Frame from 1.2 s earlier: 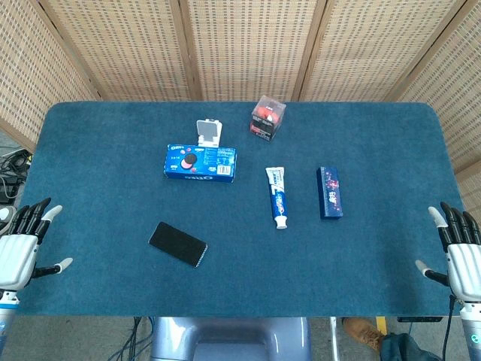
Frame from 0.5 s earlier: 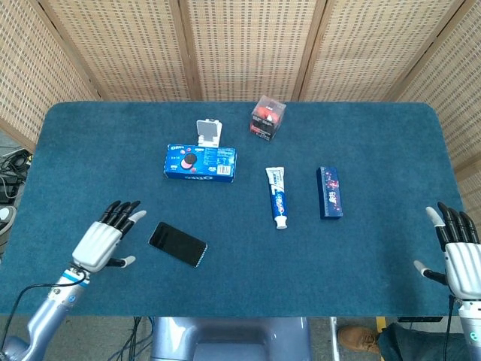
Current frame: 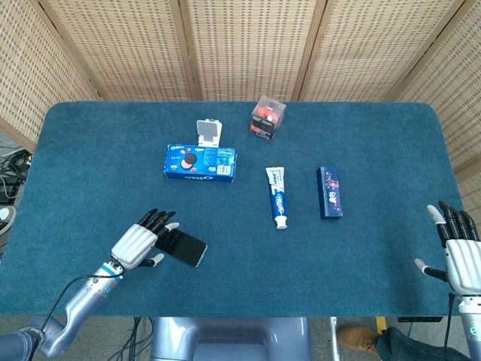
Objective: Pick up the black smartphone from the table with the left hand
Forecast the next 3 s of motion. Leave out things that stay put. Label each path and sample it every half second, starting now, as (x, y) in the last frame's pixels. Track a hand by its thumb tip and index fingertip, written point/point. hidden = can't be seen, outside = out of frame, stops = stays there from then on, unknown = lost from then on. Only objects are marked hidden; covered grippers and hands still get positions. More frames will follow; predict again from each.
black smartphone: (178, 244) (178, 244) (178, 244) (179, 242) (180, 237) (190, 225) (205, 214)
left robot hand: (163, 255)/(179, 224) (168, 259)/(183, 233) (170, 256)/(183, 232) (170, 250)/(184, 231) (173, 242)/(188, 226) (184, 227)/(202, 205) (194, 212)/(213, 189)

